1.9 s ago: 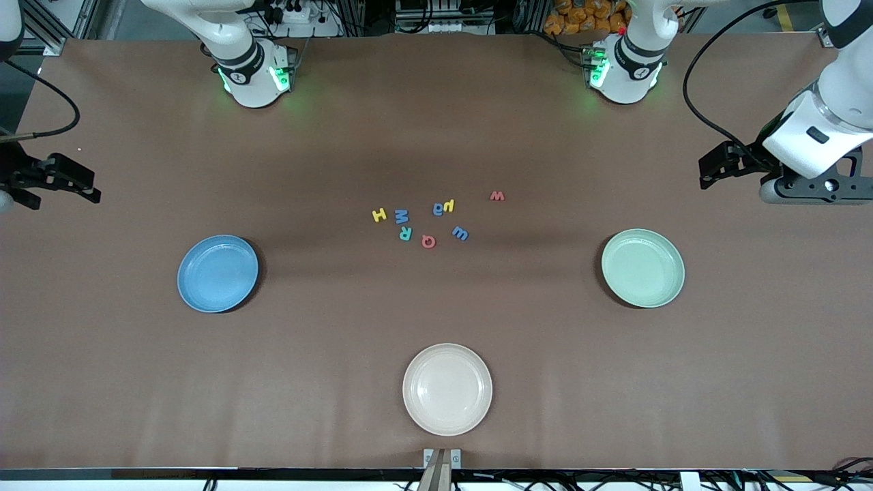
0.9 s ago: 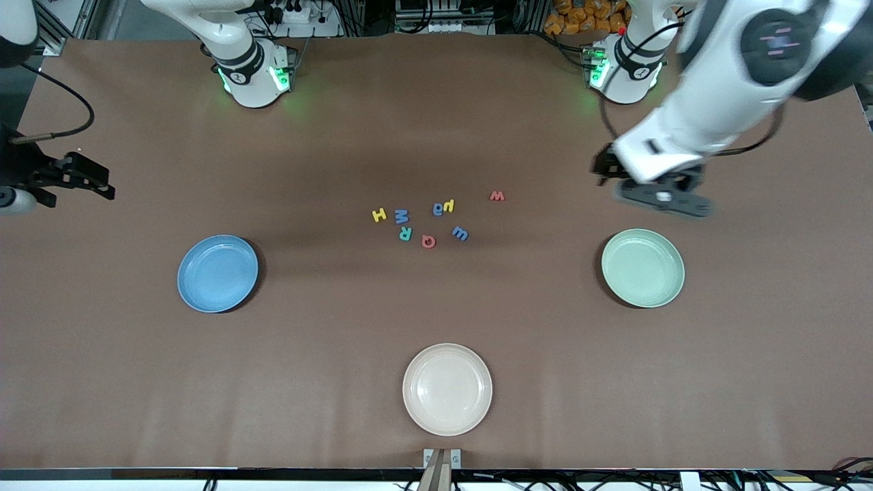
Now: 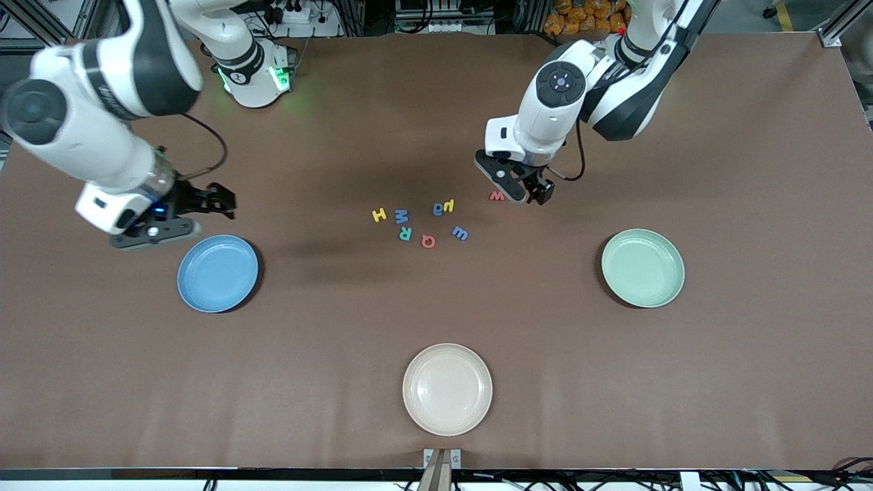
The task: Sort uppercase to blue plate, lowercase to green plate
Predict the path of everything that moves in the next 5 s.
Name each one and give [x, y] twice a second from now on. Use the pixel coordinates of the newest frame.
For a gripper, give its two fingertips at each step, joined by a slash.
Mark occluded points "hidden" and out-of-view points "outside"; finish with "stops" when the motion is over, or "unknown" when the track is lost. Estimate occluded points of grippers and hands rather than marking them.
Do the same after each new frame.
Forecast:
yellow uppercase H: [379, 215] [379, 215] hidden hidden hidden hidden hidden [340, 230] [297, 244] [251, 259] hidden
red lowercase w: [496, 196] [496, 196] [496, 196] [496, 196] [496, 196] [496, 196] [497, 197] [527, 223] hidden hidden hidden
robot's left gripper: [502, 172]/[529, 200] [495, 174]/[513, 203] [488, 169]/[498, 197] [491, 178]/[497, 205] [494, 181]/[499, 208] [494, 181]/[499, 207] [495, 191]/[498, 207] [510, 216]/[513, 224] [564, 237]/[572, 245] [629, 250]/[639, 255] [634, 254]/[653, 262]
robot's right gripper: [184, 225]/[229, 215] [272, 234]/[312, 224] [337, 239]/[370, 230] [358, 230]/[387, 223] [365, 221]/[390, 214] [370, 218]/[388, 213] [373, 217]/[384, 213] [359, 219]/[371, 215] [295, 242]/[307, 237] [239, 262]/[251, 256] [224, 276]/[236, 269]

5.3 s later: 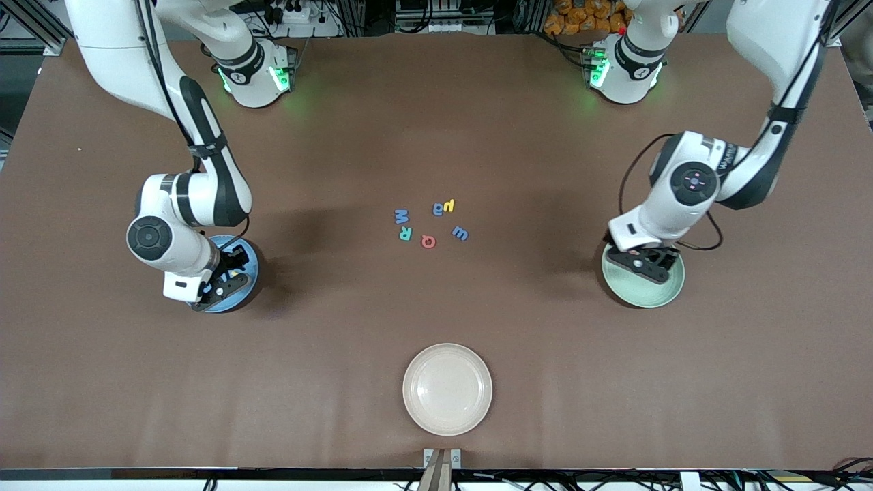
robot's left gripper: [616, 251]/[651, 267] [541, 228]/[576, 242] [500, 207]/[535, 217] [489, 202]/[525, 210] [489, 202]/[524, 210] [489, 204]/[524, 212] [488, 205]/[523, 213] [479, 207]/[514, 215] [445, 201]/[477, 214] [450, 213]/[478, 233] [454, 221]/[481, 243]
robot's right gripper: [222, 279]/[240, 268] [257, 265]/[279, 254] [340, 233]/[363, 226] [381, 210]/[402, 207] [388, 210]/[409, 209] [391, 215]/[411, 214] [395, 217]/[408, 216] [369, 232]/[382, 230] [301, 260]/[315, 256] [231, 268]/[244, 261] [216, 254]/[229, 247]

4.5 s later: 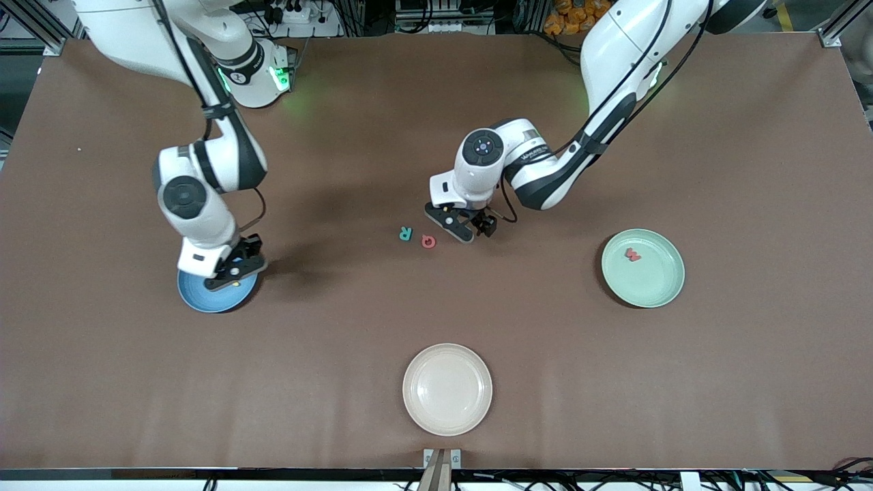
robot's left gripper: [450, 212]/[478, 232] [454, 222]/[481, 243] [450, 222]/[477, 243] [450, 225]/[474, 243] [448, 225]/[471, 241] [449, 230]/[465, 242] [458, 235]/[470, 244] [530, 244]/[545, 251] [609, 252]/[625, 259] [624, 247]/[643, 255] [586, 238]/[621, 253]
robot's right gripper: [233, 268]/[246, 262] [216, 254]/[229, 247] [217, 257]/[241, 245] [281, 250]/[305, 241] [318, 238]/[342, 232] [336, 230]/[359, 226] [344, 230]/[366, 226] [385, 222]/[406, 219] [394, 236]/[415, 234] stops

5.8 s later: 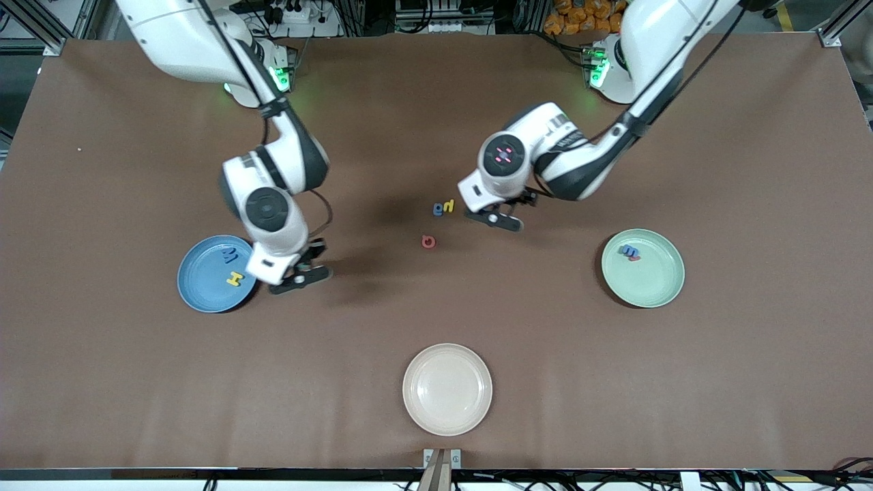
robot's left gripper: [485, 191]/[520, 201] [447, 175]/[477, 187] [448, 185]/[471, 195] [445, 190]/[467, 199] [445, 193]/[464, 201] [446, 195]/[462, 202] [449, 198]/[463, 205] stops
robot's right gripper: [292, 266]/[303, 262] [200, 273]/[211, 268] [193, 277]/[217, 266] [224, 276]/[248, 265] [289, 263]/[311, 256] [325, 258]/[347, 251] [346, 256]/[368, 249] [364, 249]/[386, 243] stops

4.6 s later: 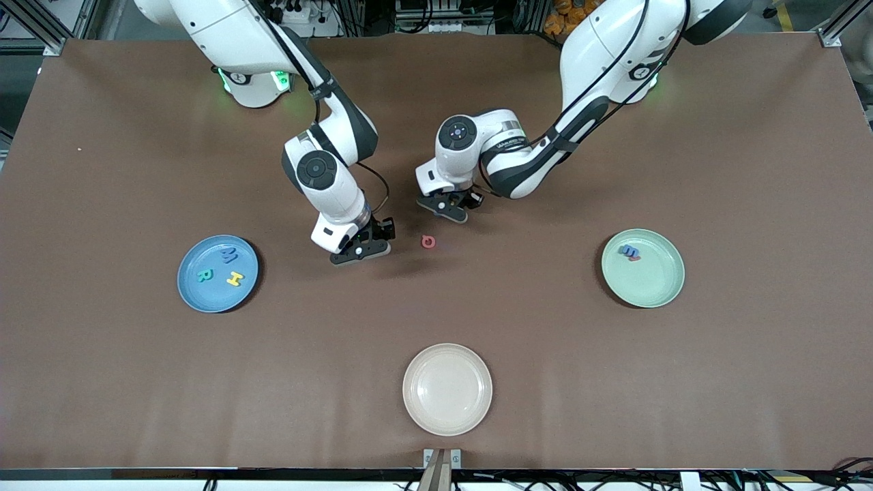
robot's left gripper: [450, 201]/[461, 206] [446, 202]/[458, 207] [446, 203]/[456, 209] [450, 206]/[453, 208] [467, 218]/[470, 220] [552, 247]/[556, 248] [614, 258]/[618, 259] [637, 255]/[645, 258] [606, 245]/[641, 258] [558, 225]/[594, 241] [523, 206]/[558, 222]
robot's right gripper: [364, 251]/[386, 245] [364, 251]/[386, 245] [364, 251]/[386, 245] [364, 251]/[386, 245] [365, 252]/[387, 246] [388, 251]/[411, 248] [404, 251]/[427, 250] [415, 244]/[438, 244] [419, 240]/[442, 240] [425, 241]/[438, 240] [380, 265]/[394, 263]

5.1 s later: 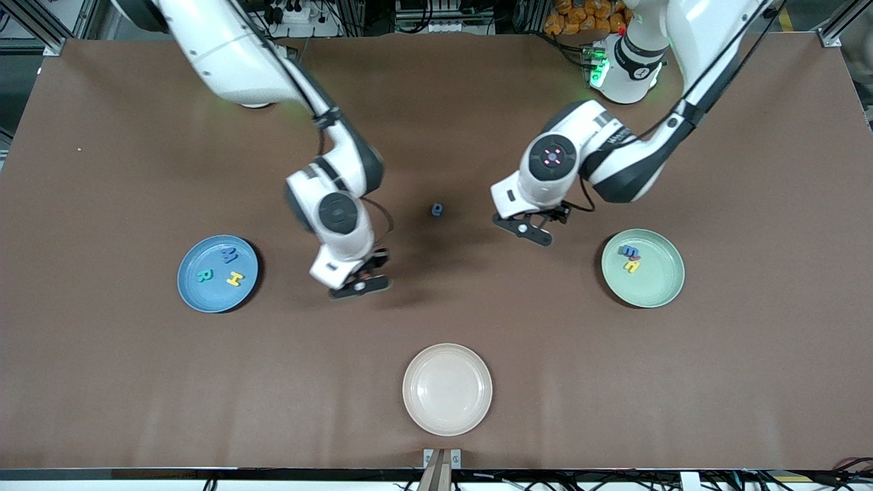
robot's left gripper: [514, 202]/[549, 217] [444, 180]/[474, 194] [433, 179]/[455, 189] [431, 188]/[452, 197] [430, 196]/[450, 204] [430, 203]/[449, 211] [426, 203]/[443, 210] [426, 205]/[441, 212] [430, 212]/[439, 216] [451, 236]/[461, 239] [553, 268]/[564, 271]
robot's right gripper: [353, 274]/[367, 271] [239, 281]/[253, 276] [205, 276]/[219, 271] [212, 282]/[226, 277] [209, 287]/[224, 281] [197, 294]/[225, 281] [176, 285]/[210, 272] [120, 252]/[165, 241] [76, 225]/[133, 214] [65, 209]/[122, 199] [53, 206]/[110, 200]

